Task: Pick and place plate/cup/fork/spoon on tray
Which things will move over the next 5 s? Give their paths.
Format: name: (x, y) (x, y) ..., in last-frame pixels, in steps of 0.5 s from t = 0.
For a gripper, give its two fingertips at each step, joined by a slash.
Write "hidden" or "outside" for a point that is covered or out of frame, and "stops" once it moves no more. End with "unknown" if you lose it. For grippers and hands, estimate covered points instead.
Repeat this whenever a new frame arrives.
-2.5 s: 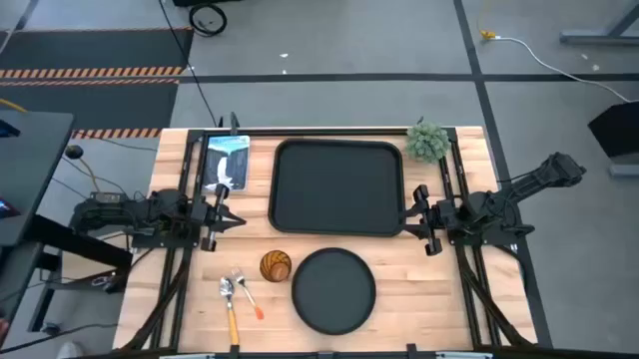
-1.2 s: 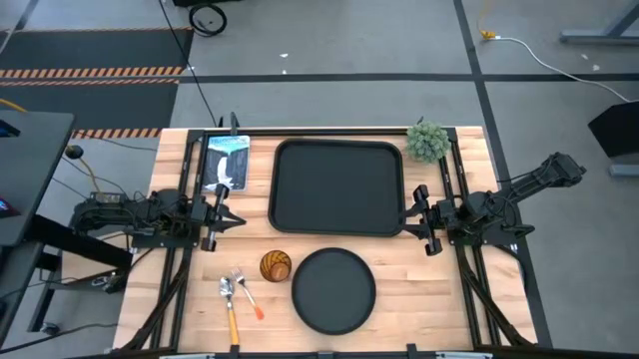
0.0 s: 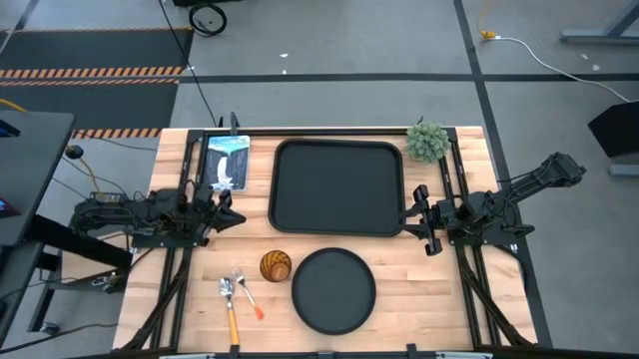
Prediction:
amber patterned cup: (276, 266) (276, 266) (276, 266) (276, 266) (276, 266) (276, 266) (275, 265) (271, 259) (293, 229) (315, 199) (336, 181)
robot's left gripper: (245, 220)/(245, 221) (252, 229)/(251, 232) (255, 234)/(254, 241) (264, 240)/(265, 249) (267, 243)/(269, 253) (270, 246)/(272, 256) (270, 248)/(272, 256) (270, 247)/(270, 248) (279, 220)/(279, 220) (311, 183)/(311, 183) (344, 157)/(344, 157)

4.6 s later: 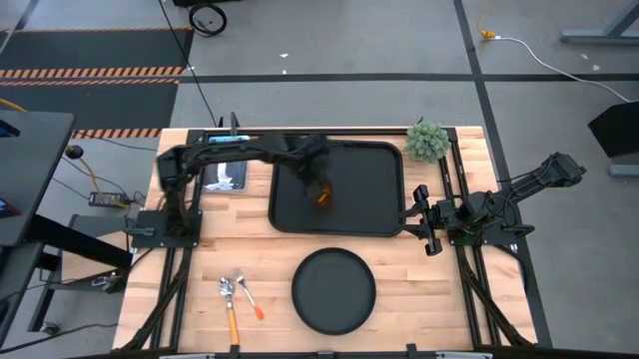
amber patterned cup: (319, 192) (341, 178) (352, 168) (347, 164) (348, 163) (350, 162) (351, 162) (354, 162) (360, 162) (363, 161) (366, 160)
robot's left gripper: (319, 178)/(319, 178) (348, 154)/(348, 154) (350, 154)/(351, 154) (345, 151)/(345, 152) (347, 147)/(348, 152) (338, 140)/(339, 150) (331, 163)/(332, 170) (341, 163)/(343, 170) (346, 161)/(349, 168) (354, 171)/(356, 178) (361, 169)/(363, 176)

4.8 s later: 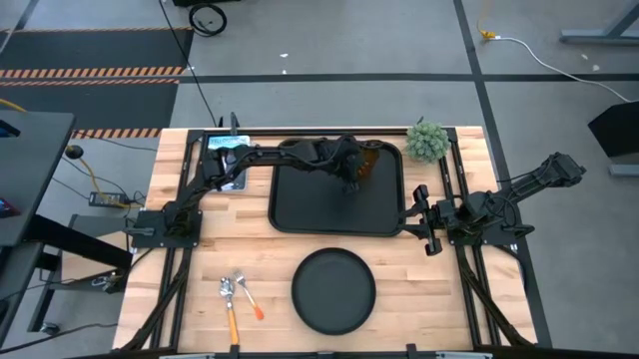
amber patterned cup: (364, 161) (368, 159) (374, 159) (376, 158) stops
robot's left gripper: (358, 170)/(361, 177) (356, 163)/(359, 170) (361, 155)/(364, 161) (363, 153)/(366, 160) (354, 163)/(356, 170) (324, 203)/(324, 211) (310, 226)/(310, 231) (308, 225)/(310, 231) (301, 237)/(309, 245) (300, 257)/(306, 264) (301, 261)/(307, 268)

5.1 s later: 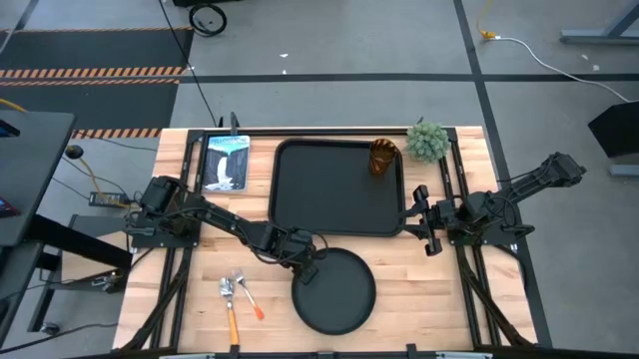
round black plate: (333, 291) (332, 293) (341, 283) (350, 237) (352, 200) (350, 192) (348, 192) (348, 190) (346, 188) (346, 190) (346, 193)
robot's left gripper: (301, 262)/(307, 267) (304, 263)/(304, 263) (313, 253)/(313, 253) (327, 204)/(327, 204) (325, 173)/(325, 173) (321, 172)/(321, 173) (320, 171)/(320, 171) (320, 167)/(320, 167) stops

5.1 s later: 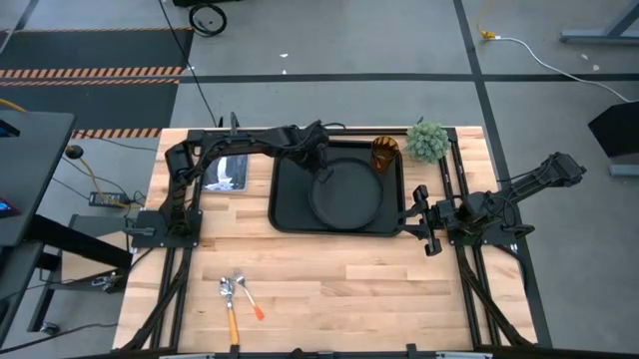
round black plate: (345, 193) (347, 193) (356, 196) stops
robot's left gripper: (319, 165)/(322, 169) (303, 174)/(306, 180) (315, 187)/(317, 193) (305, 197)/(308, 202) (290, 237)/(295, 241) (278, 273)/(284, 277) (252, 292)/(259, 293) (245, 297)/(252, 298) (247, 297)/(254, 297) (252, 296)/(255, 296) (259, 289)/(260, 289)

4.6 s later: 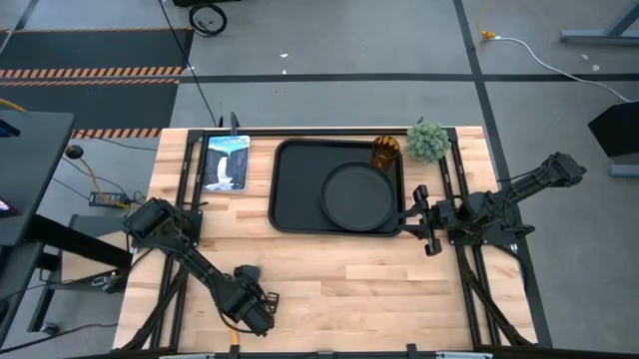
fork with orange handle: hidden hidden (265, 277) (268, 272) (279, 249) (292, 223) (299, 210) (306, 198) (309, 193) stops
robot's left gripper: (254, 294)/(256, 295) (260, 288)/(261, 288) (263, 283)/(264, 284) (267, 281)/(268, 281) (281, 252)/(282, 252) (296, 209)/(297, 209) (304, 184)/(305, 184) (310, 193)/(310, 193) (308, 195)/(312, 196) (310, 210)/(316, 212) (310, 245)/(314, 249)

